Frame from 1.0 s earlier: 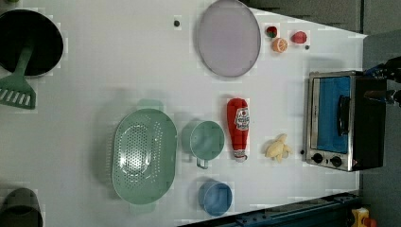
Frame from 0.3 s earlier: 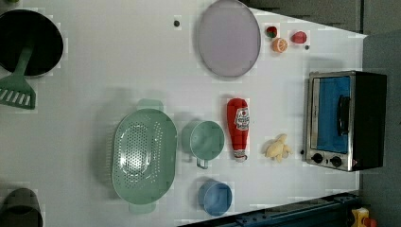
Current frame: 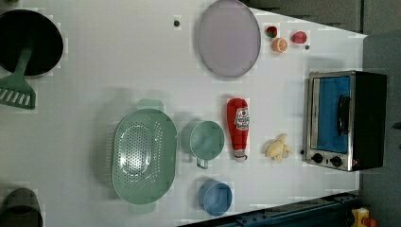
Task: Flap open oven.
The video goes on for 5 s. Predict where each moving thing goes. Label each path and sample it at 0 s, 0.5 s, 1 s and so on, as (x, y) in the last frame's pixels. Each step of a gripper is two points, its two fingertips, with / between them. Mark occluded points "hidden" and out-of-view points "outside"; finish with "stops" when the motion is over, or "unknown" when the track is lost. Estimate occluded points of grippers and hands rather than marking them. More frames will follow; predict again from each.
blue oven door with black handle: (331, 115) (331, 115) (331, 115) (331, 115) (331, 115) (331, 115) (331, 115) (330, 114) (325, 113) (309, 113) (298, 113)
robot gripper: (393, 127)/(398, 124) (374, 145)/(370, 139) (380, 142)/(378, 138) (377, 131)/(376, 129) (365, 123)/(364, 123) (345, 122)/(346, 122) (342, 121)/(344, 121) (335, 119)/(338, 119) (322, 118)/(326, 118) (298, 119)/(303, 119) (280, 120)/(285, 120)

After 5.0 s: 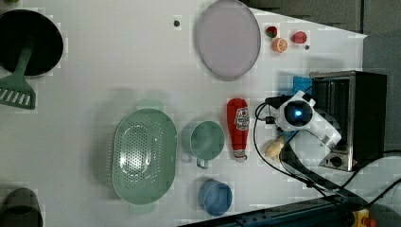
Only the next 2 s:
robot gripper: (279, 120)/(284, 120) (276, 110)/(286, 112) (295, 85)/(303, 87) (352, 101)/(353, 98) (390, 112)/(388, 105)

